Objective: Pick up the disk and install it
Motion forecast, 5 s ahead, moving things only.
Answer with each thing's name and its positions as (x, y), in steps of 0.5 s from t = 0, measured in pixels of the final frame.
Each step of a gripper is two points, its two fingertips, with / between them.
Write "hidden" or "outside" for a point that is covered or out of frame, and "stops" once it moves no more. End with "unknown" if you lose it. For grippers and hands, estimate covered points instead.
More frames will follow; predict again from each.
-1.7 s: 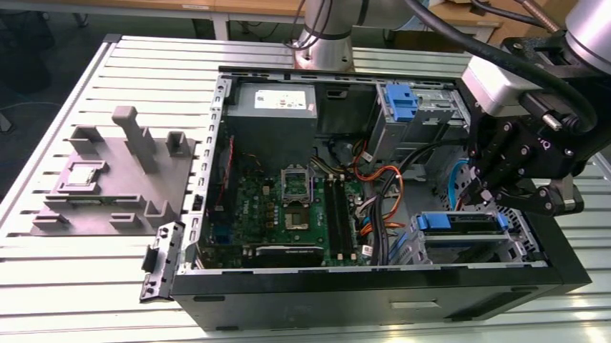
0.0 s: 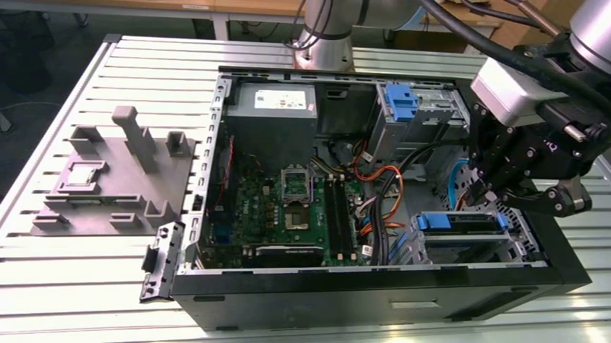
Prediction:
orange and red power cable: (463, 200) (465, 199) (467, 198) (468, 197) (469, 197) (471, 196) stops
black robot gripper: (466, 195)/(473, 201) (471, 195)/(477, 200) (473, 194)/(480, 200) (475, 193)/(481, 199) (478, 193)/(484, 199) (481, 193)/(487, 199) (483, 193)/(490, 199) stops

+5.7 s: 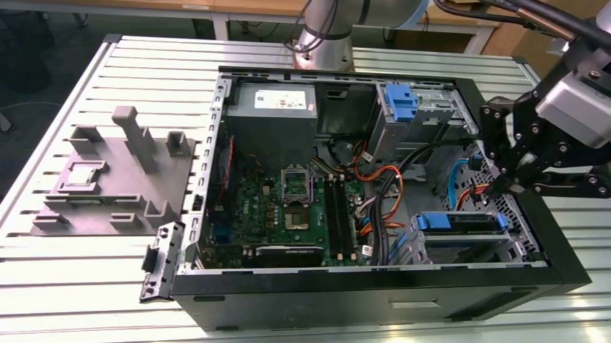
black robot gripper: (488, 191)/(495, 196) (489, 189)/(498, 195) (491, 187)/(501, 194) (493, 185)/(505, 193) (494, 183)/(508, 192) (496, 183)/(510, 192) (498, 184)/(512, 193) stops

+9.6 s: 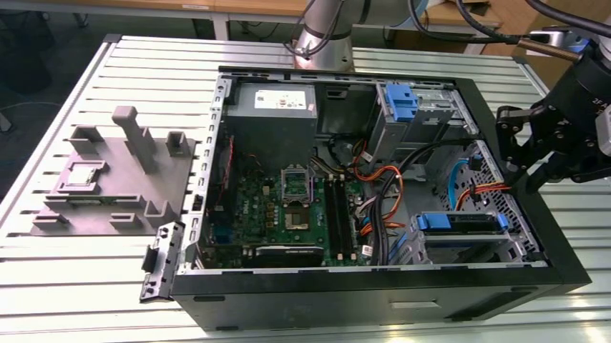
black robot gripper: (507, 182)/(523, 192) (506, 182)/(522, 191) (505, 183)/(520, 191) (505, 184)/(519, 192) (504, 186)/(517, 193) (504, 186)/(517, 193) (503, 186)/(515, 193) (503, 187)/(513, 193) stops

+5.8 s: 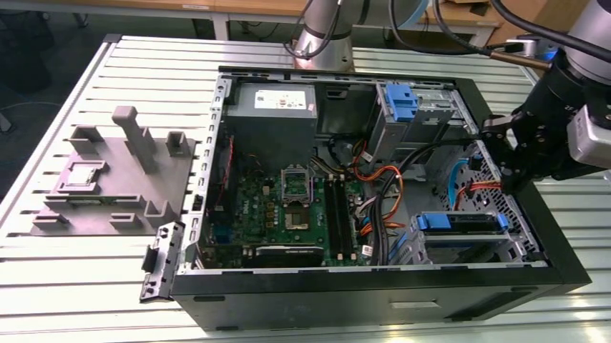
black robot gripper: (502, 188)/(509, 192) (501, 189)/(508, 193) (500, 190)/(507, 194) (498, 191)/(506, 195) (497, 192)/(505, 196) (496, 193)/(504, 197) stops

